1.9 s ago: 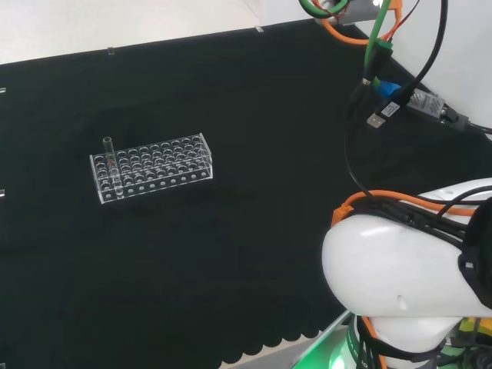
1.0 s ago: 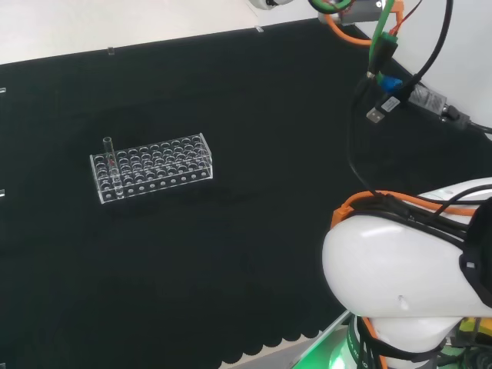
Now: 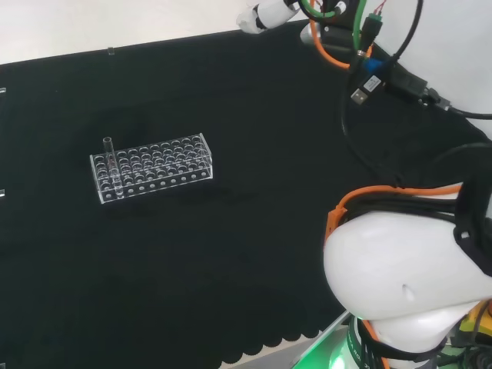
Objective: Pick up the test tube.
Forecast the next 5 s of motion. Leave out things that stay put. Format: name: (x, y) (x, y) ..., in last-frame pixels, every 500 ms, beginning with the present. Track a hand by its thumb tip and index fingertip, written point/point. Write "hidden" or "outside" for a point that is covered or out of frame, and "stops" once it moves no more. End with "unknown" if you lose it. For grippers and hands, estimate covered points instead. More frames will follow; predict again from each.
robot hand: (241, 25)/(252, 0) (221, 42)/(232, 0) (203, 62)/(210, 20) (182, 75)/(187, 36) (160, 88)/(163, 52) (136, 104)/(138, 70) (118, 125)/(117, 93) (111, 142)/(108, 111) (108, 152)/(105, 124) (105, 160)/(102, 133) (102, 161)/(100, 136)

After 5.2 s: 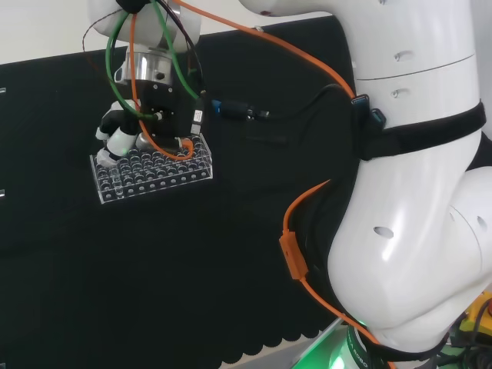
clear test tube: (114, 168) (114, 168) (114, 168) (114, 168) (114, 168) (114, 168) (114, 167) (115, 164) (113, 159) (111, 154) (108, 149)
robot hand: (101, 161)/(99, 136) (102, 161)/(102, 140) (102, 160)/(102, 142) (101, 159)/(102, 143) (102, 159)/(104, 144) (104, 158)/(105, 144) (105, 156)/(107, 142) (106, 154)/(108, 139) (106, 148)/(107, 135) (102, 143)/(104, 129) (98, 138)/(100, 124)

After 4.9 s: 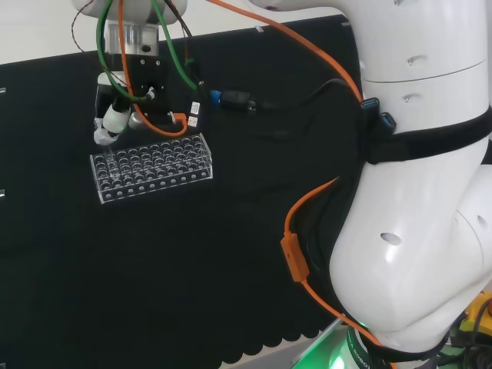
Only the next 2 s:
clear test tube: (108, 151) (108, 145) (108, 140) (108, 130) (108, 120)
robot hand: (98, 139)/(100, 125) (98, 133)/(100, 119) (98, 128)/(100, 115) (98, 119)/(100, 105) (98, 110)/(99, 95)

